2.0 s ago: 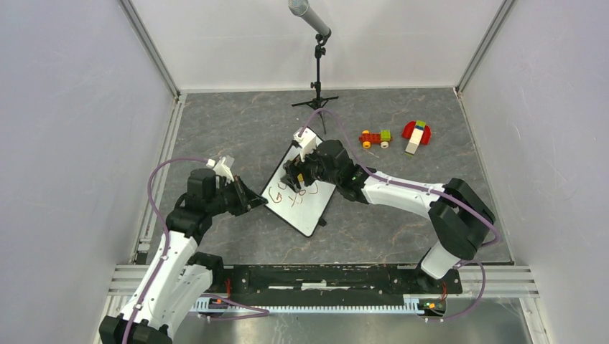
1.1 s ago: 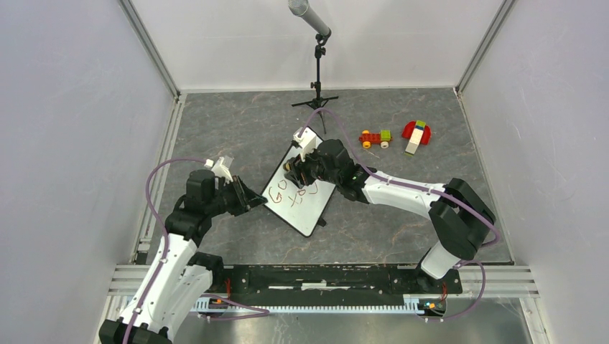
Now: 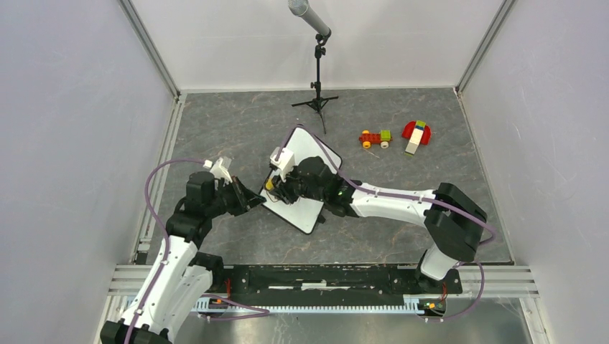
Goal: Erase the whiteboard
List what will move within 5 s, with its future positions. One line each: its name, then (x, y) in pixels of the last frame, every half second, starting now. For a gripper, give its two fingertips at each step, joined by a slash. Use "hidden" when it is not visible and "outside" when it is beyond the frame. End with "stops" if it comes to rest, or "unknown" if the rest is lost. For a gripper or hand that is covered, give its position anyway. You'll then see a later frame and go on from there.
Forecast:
yellow bone-shaped eraser: (272, 187) (288, 170) (291, 164) (303, 177) (296, 176) (302, 175) (305, 176) (303, 178) (291, 169) stops
robot's left gripper: (264, 199)/(264, 199) (264, 198)/(264, 197) (264, 198)/(264, 198) (264, 198)/(265, 198) (264, 198)/(265, 197) (257, 200)/(266, 196) (257, 143)/(272, 137) (279, 146)/(290, 143) (286, 148)/(287, 148) stops
robot's right gripper: (270, 190)/(275, 184) (295, 167)/(300, 163) (283, 168)/(289, 163) (308, 176)/(314, 172) (299, 178)/(304, 175) (302, 177)/(307, 174) (298, 181)/(308, 175) (298, 179)/(307, 173) (295, 173)/(301, 169) (284, 165)/(289, 162) (302, 172)/(308, 169)

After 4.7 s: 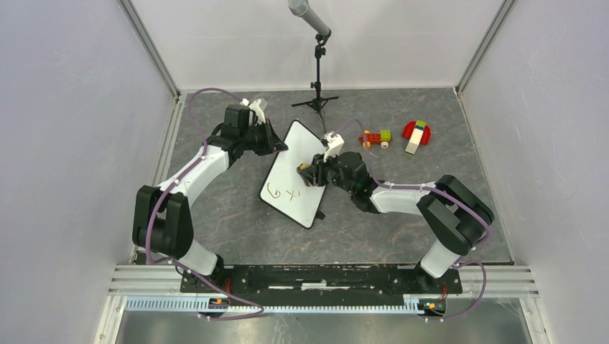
yellow bone-shaped eraser: (305, 170) (286, 171) (312, 176) (301, 181) (309, 187) (291, 190) (296, 194) (285, 198) (293, 204) (287, 181) (280, 174)
robot's right gripper: (301, 171)/(307, 168) (284, 169)/(290, 165) (316, 177)/(322, 176) (292, 181)/(298, 178) (313, 188)/(319, 185) (273, 188)/(279, 184) (304, 198)/(309, 194) (268, 194)/(274, 189) (289, 206)/(294, 201) (264, 183)/(269, 178) (281, 171)/(287, 167)

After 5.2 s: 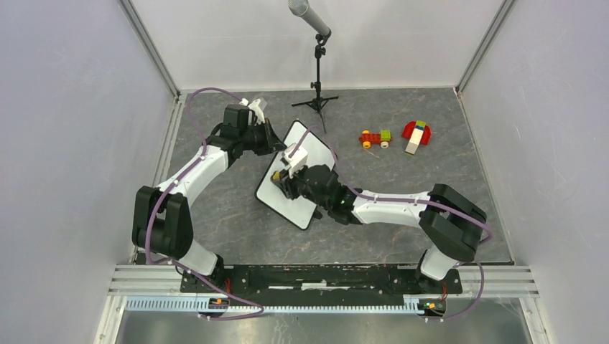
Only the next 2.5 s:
yellow bone-shaped eraser: (278, 179) (324, 184) hidden hidden (374, 217) (372, 217)
robot's left gripper: (286, 148)/(286, 148) (287, 147)/(288, 147) (287, 150)/(290, 150) (277, 149)/(291, 148) (256, 133)/(278, 138) (226, 138)/(250, 154)
robot's right gripper: (275, 180)/(280, 175) (319, 190)/(324, 186) (359, 209)/(365, 207) (355, 217)/(378, 206) (363, 197)/(389, 186) (409, 170)/(441, 163)

